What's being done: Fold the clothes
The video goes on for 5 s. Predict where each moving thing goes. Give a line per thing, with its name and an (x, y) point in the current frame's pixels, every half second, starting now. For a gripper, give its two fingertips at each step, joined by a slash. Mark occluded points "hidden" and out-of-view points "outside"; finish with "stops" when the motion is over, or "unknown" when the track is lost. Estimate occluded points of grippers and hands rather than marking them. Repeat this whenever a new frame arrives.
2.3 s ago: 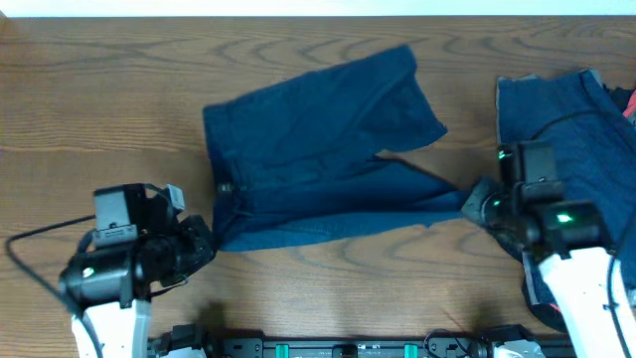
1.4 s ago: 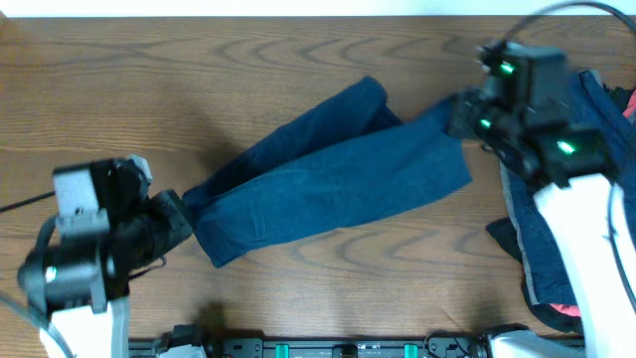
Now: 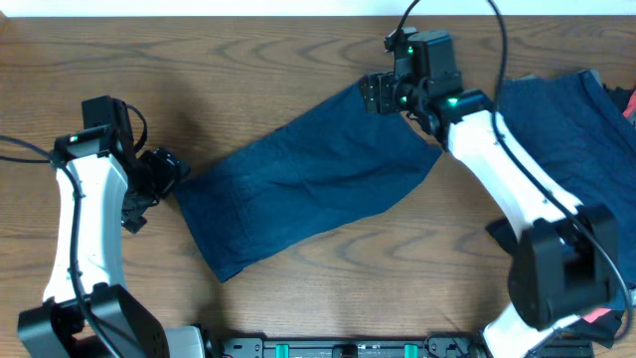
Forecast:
navy blue shorts: (303, 184) (303, 184) (301, 184) (293, 184) (267, 174) (257, 184) (272, 187) (288, 185) (304, 186) (313, 189) (315, 188)
robot's left gripper: (146, 217)/(181, 179) (183, 247)/(215, 213) (213, 239)/(220, 232) (194, 221)/(195, 221) (170, 180)/(171, 179) (178, 173)/(179, 172) (198, 171)/(199, 171) (216, 162)/(216, 161) (283, 148)/(284, 147) (321, 155)/(323, 154) (322, 151)/(332, 147)
robot's right gripper: (361, 84)/(396, 78) (342, 121)/(374, 113) (343, 126)/(373, 119) (340, 134)/(340, 134) (276, 210)/(276, 210) (256, 228)/(257, 228) (352, 170)/(352, 170) (356, 191)/(356, 191) (356, 191)/(356, 191) (356, 192)/(356, 192) (363, 201)/(371, 199)

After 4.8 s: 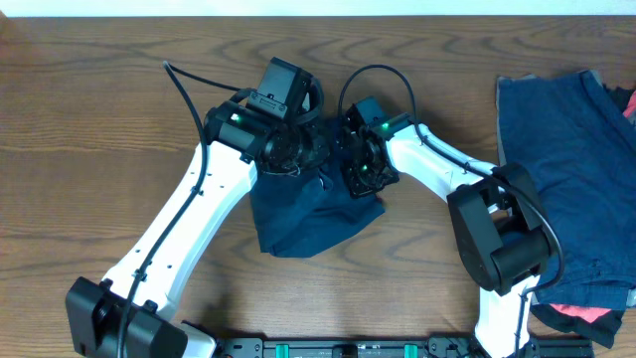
navy blue shorts: (313, 189) (318, 188) (321, 187) (320, 189) (320, 183) (330, 182) (341, 183) (342, 177) (262, 144) (147, 128) (132, 142)
robot's left gripper: (321, 154)/(327, 152) (315, 138)/(326, 134) (270, 117)/(283, 114) (269, 160)/(284, 157) (248, 215)/(267, 211) (238, 164)/(284, 157) (268, 167)/(307, 160) (311, 165)/(312, 165) (203, 117)/(204, 117) (93, 154)/(95, 149) (99, 166)/(105, 143)
robot's right gripper: (356, 193)/(357, 193) (402, 151)/(425, 150) (372, 165)/(380, 164) (343, 236)/(351, 232) (374, 168)/(382, 167) (370, 151)/(411, 147) (379, 143)/(429, 137) (380, 147)/(430, 140) (382, 152)/(432, 146) stops

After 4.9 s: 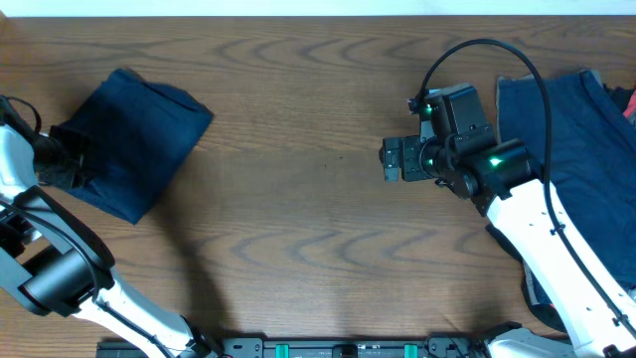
robot's left gripper: (95, 170)/(101, 148) (139, 123)/(158, 98) (229, 177)/(277, 174) (214, 231)/(267, 229) (190, 197)/(248, 192) (172, 206)/(230, 198) stops
robot's right gripper: (383, 154)/(432, 148) (404, 140)/(454, 147) (452, 177)/(501, 194) (449, 241)/(504, 257) (486, 205)/(541, 223) (499, 208)/(555, 232) (500, 223)/(557, 246) (486, 208)/(548, 212) (456, 201)/(511, 196) stops

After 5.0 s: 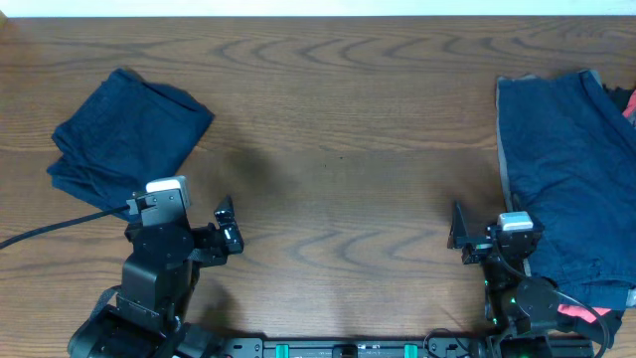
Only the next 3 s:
robot's left gripper: (171, 206)/(230, 198) (154, 215)/(212, 201) (131, 252)/(181, 224) (143, 213)/(190, 194) (160, 205)/(212, 199) stops

